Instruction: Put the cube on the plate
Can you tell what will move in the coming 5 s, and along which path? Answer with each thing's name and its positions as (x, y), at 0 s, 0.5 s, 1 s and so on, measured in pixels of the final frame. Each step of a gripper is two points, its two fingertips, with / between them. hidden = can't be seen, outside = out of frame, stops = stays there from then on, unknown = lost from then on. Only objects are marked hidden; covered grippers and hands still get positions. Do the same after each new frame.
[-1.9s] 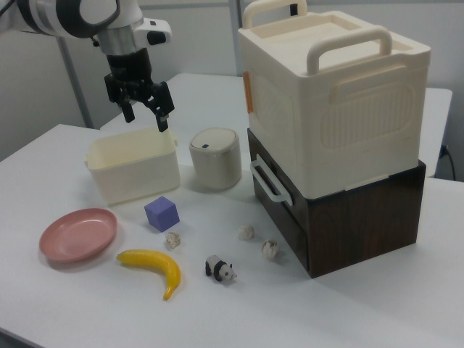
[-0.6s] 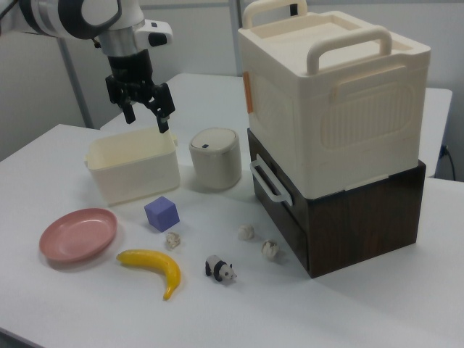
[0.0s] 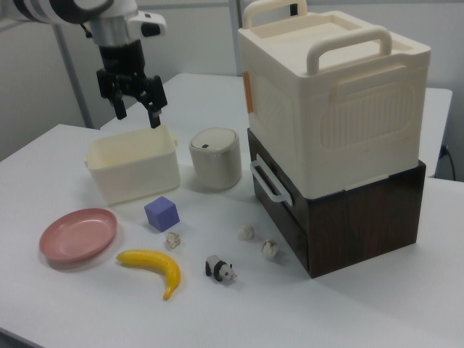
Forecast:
gripper: (155, 126)/(124, 119) (146, 125)/(115, 119) (164, 150)/(138, 145) (170, 173)/(147, 167) (175, 193)/(153, 188) (174, 210)/(153, 204) (168, 211)/(153, 208) (163, 212)/(160, 211) (170, 211)/(158, 209) (178, 201)/(157, 195) (165, 193)/(144, 188)

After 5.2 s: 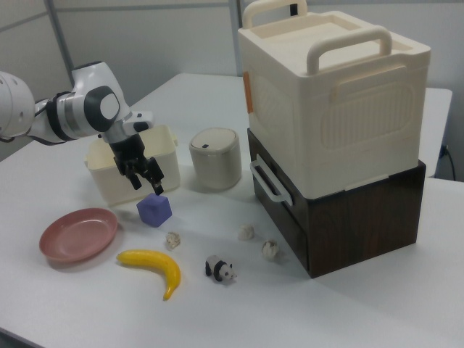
purple cube: (154, 210) (157, 211) (156, 211) (140, 206) (124, 205) (109, 212) (95, 219) (89, 222) stops
gripper: (159, 194)/(139, 189) (166, 208)/(149, 205) (167, 214)/(153, 211) (163, 213)/(153, 211) (123, 204)/(112, 203) (94, 209)/(83, 208) (92, 207)/(77, 206) (119, 183)/(107, 179) (149, 152)/(131, 146) (183, 115)/(163, 106) (202, 120)/(182, 106)

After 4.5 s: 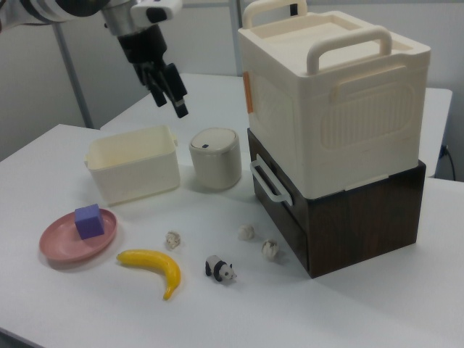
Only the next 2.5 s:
gripper: (183, 115)/(164, 106) (202, 120)/(182, 107) (206, 117)/(181, 103) (176, 122)/(154, 108) (169, 130)/(144, 118) (168, 129)/(140, 118)

